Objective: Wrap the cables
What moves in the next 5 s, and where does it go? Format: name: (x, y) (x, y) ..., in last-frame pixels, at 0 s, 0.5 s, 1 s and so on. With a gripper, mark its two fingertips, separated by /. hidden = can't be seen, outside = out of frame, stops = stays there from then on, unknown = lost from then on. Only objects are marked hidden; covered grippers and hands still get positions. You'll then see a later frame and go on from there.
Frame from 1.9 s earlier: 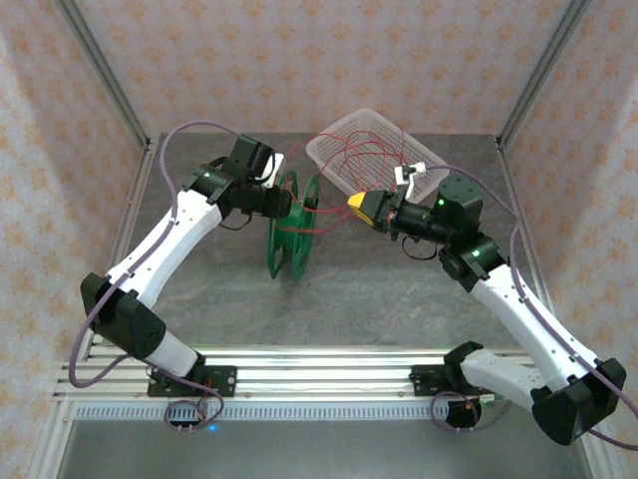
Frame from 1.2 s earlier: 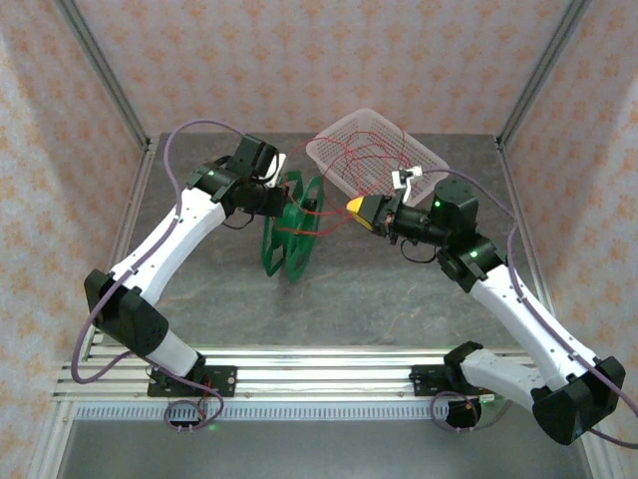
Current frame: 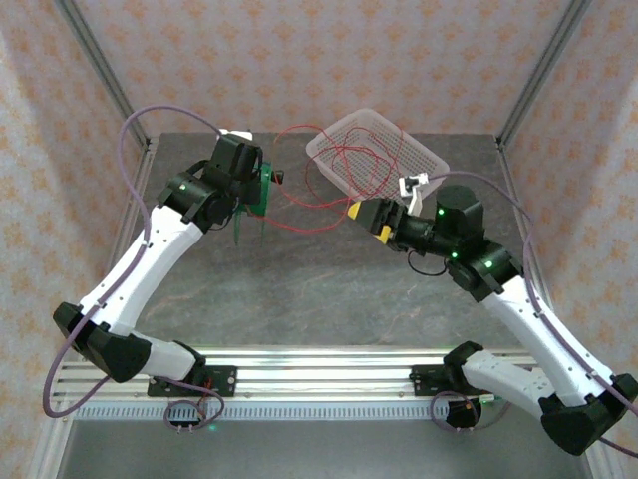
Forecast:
green cable reel: (251, 195) (268, 190) (279, 189) (272, 186) (266, 184) (240, 160) (223, 146) (239, 156) (250, 165) (262, 175) (268, 185)
red cable: (338, 174) (338, 183) (342, 184) (351, 184) (359, 184) (354, 195) (355, 198) (358, 194) (353, 195) (349, 202) (343, 209)
robot's left gripper: (239, 176)/(240, 176) (252, 176)/(253, 176) (257, 177)/(258, 177) (262, 177)/(263, 178) (244, 174)/(245, 174) (210, 155)/(211, 155) (187, 141)/(188, 141) (199, 151)/(200, 150) (210, 159)/(210, 158) (227, 163)/(228, 163) (233, 171)/(234, 170)
robot's right gripper: (351, 212)/(364, 223) (359, 195)/(374, 200) (385, 189)/(396, 200) (377, 196)/(380, 201) (417, 184)/(417, 184) (428, 221)/(428, 221) (421, 243)/(421, 243) (415, 229)/(418, 231) (402, 204)/(423, 217) (371, 189)/(383, 192) (339, 198)/(351, 188)

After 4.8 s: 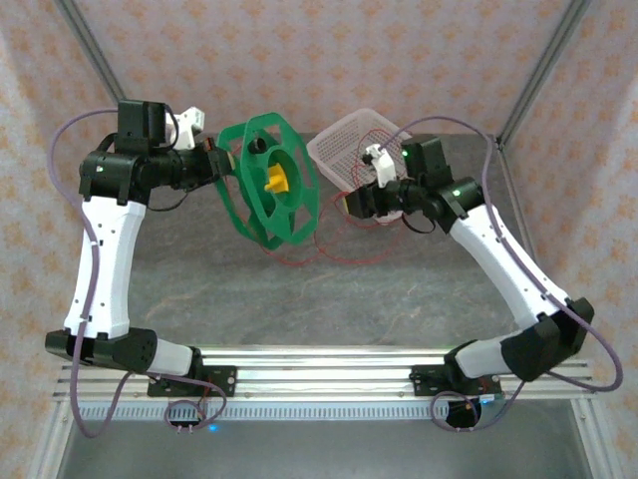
green cable reel: (267, 182) (269, 189) (270, 194) (270, 193) (269, 193) (269, 194) (270, 194) (269, 194) (261, 189) (245, 183) (241, 193)
red cable: (344, 207) (342, 212) (341, 216) (340, 218) (339, 218) (339, 217) (339, 218) (337, 218) (343, 209) (345, 201) (345, 196)
robot's left gripper: (231, 165)/(232, 164) (235, 174)/(235, 174) (235, 174)/(235, 174) (235, 174)/(235, 174) (234, 174)/(234, 174) (234, 175)/(235, 175) (235, 175)/(235, 175) (235, 175)/(235, 175) (227, 172)/(227, 172) (210, 168)/(211, 168) (201, 186)/(201, 185)
robot's right gripper: (345, 202)/(356, 196) (336, 212)/(350, 195) (330, 225)/(341, 205) (335, 209)/(335, 209) (332, 213)/(348, 199) (330, 212)/(342, 196) (328, 227)/(339, 207) (333, 217)/(333, 217) (360, 194)/(360, 194) (376, 170)/(376, 170) (372, 169)/(372, 169)

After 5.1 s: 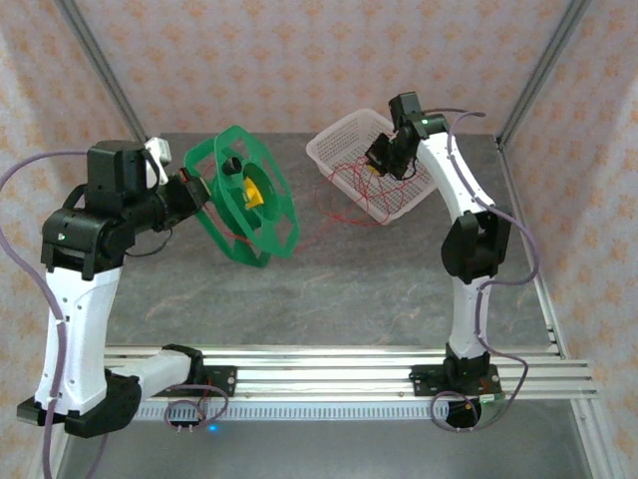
green cable reel: (242, 197) (258, 201) (273, 234) (285, 249) (288, 252) (288, 248) (281, 238) (264, 218) (263, 222) (279, 234) (273, 221)
red cable: (345, 195) (340, 189) (341, 186) (345, 176) (340, 169) (331, 163) (328, 160) (333, 156) (342, 157) (337, 154) (321, 149)
robot's left gripper: (204, 190)/(204, 189) (219, 192)/(220, 191) (239, 217)/(240, 217) (245, 224)/(246, 223) (274, 237)/(275, 237) (274, 231)/(275, 231) (261, 224)/(262, 224) (238, 202)/(239, 203) (242, 202)/(242, 203) (267, 215)/(268, 216) (260, 192)/(260, 193)
robot's right gripper: (371, 169)/(371, 169) (348, 161)/(348, 161) (359, 145)/(359, 145) (366, 134)/(366, 134) (360, 116)/(360, 116) (330, 109)/(330, 109) (331, 118)/(331, 118) (352, 124)/(352, 124) (375, 123)/(375, 123) (359, 104)/(359, 104) (324, 116)/(324, 116)

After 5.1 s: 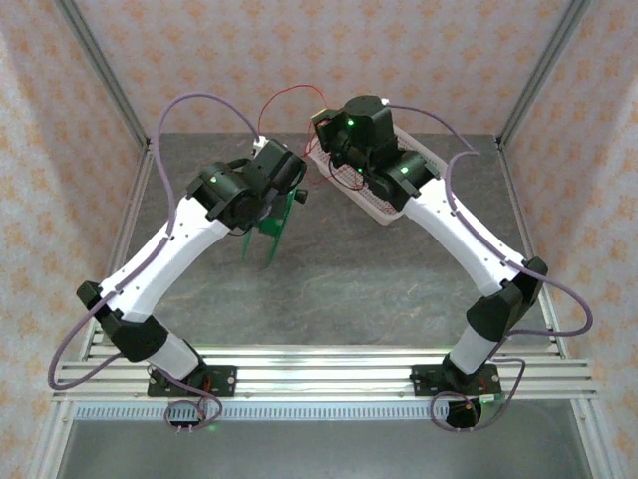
green cable reel: (270, 217) (265, 209) (261, 206) (253, 205) (246, 207) (245, 209) (244, 209) (241, 209) (238, 209) (238, 206) (244, 199)
red cable: (317, 149) (311, 149) (307, 152) (304, 156) (303, 159) (304, 162) (304, 163) (305, 163) (306, 163) (304, 162) (298, 160)
robot's left gripper: (261, 189)/(262, 189) (256, 180)/(257, 180) (253, 180)/(253, 180) (232, 185)/(232, 184) (229, 186)/(230, 185) (222, 194)/(223, 193) (224, 190)/(225, 190) (220, 190)/(221, 189) (214, 190)/(215, 189) (213, 200)/(214, 199) (211, 202)/(212, 202)
robot's right gripper: (317, 119)/(317, 119) (300, 128)/(300, 128) (279, 137)/(279, 137) (268, 171)/(268, 171) (254, 167)/(254, 167) (251, 188)/(251, 188) (243, 178)/(243, 178) (240, 184)/(240, 184) (247, 209)/(247, 209) (265, 228)/(265, 228) (262, 235)/(262, 235)

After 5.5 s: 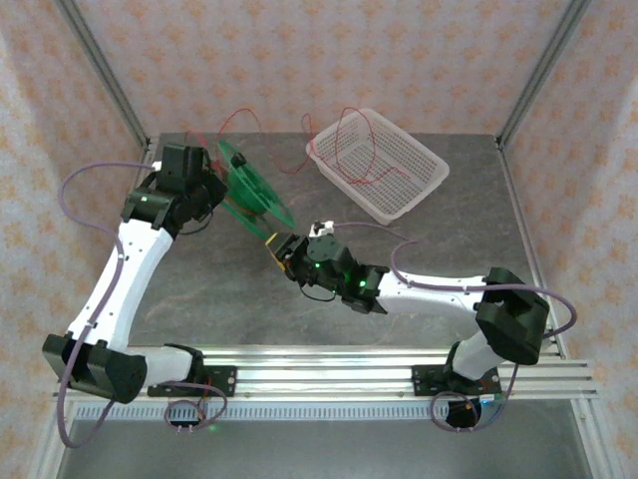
green cable reel: (249, 193) (246, 186) (249, 201) (251, 211) (252, 214) (254, 217) (253, 233) (228, 204) (216, 185) (223, 179) (229, 173)
red cable: (293, 158) (310, 167) (319, 170) (320, 175) (321, 176) (324, 176) (331, 162) (337, 160) (343, 162) (351, 166) (359, 171)
robot's left gripper: (217, 189)/(217, 188) (220, 175)/(221, 175) (225, 188)/(226, 188) (221, 201)/(222, 201) (222, 201)/(223, 201) (225, 204)/(226, 204) (230, 216)/(230, 216) (209, 189)/(210, 189) (185, 171)/(186, 170) (179, 170)/(179, 169) (180, 164)/(181, 163)
robot's right gripper: (269, 242)/(274, 251) (281, 230)/(301, 242) (327, 181)/(349, 200) (314, 147)/(325, 175) (292, 160)/(304, 178) (288, 175)/(288, 175) (347, 137)/(347, 138) (345, 131)/(345, 132) (381, 164)/(381, 164) (411, 200)/(411, 200) (437, 208)/(438, 208)

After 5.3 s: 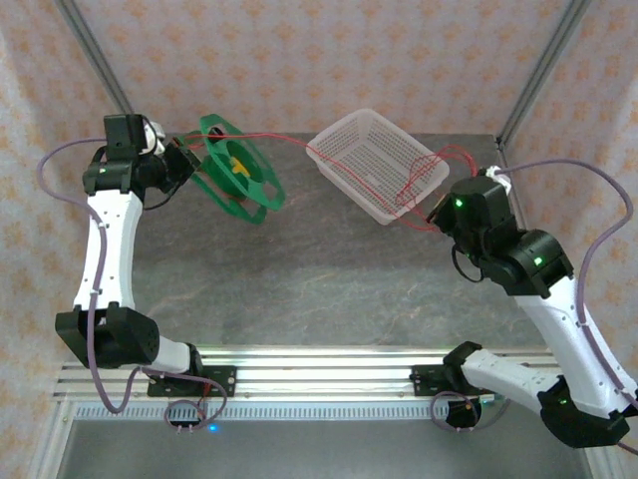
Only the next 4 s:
green cable reel: (233, 170) (250, 177) (232, 166) (176, 135) (139, 116) (146, 94) (214, 99) (252, 111) (254, 114)
red cable: (364, 174) (369, 176) (370, 186) (352, 195) (338, 197) (338, 192) (361, 192) (369, 207) (358, 229)
robot's left gripper: (196, 163)/(196, 163) (215, 166)/(215, 166) (200, 158)/(201, 157) (132, 127)/(132, 126) (92, 125)/(92, 124) (96, 100)/(96, 99) (154, 99)/(154, 98) (236, 119)/(236, 119) (216, 112)/(216, 112)
robot's right gripper: (447, 203)/(447, 203) (451, 196)/(451, 196) (431, 216)/(432, 216) (432, 239)/(432, 239) (450, 251)/(450, 251) (441, 253)/(441, 254) (462, 243)/(462, 243) (478, 247)/(480, 248) (436, 212)/(454, 234)

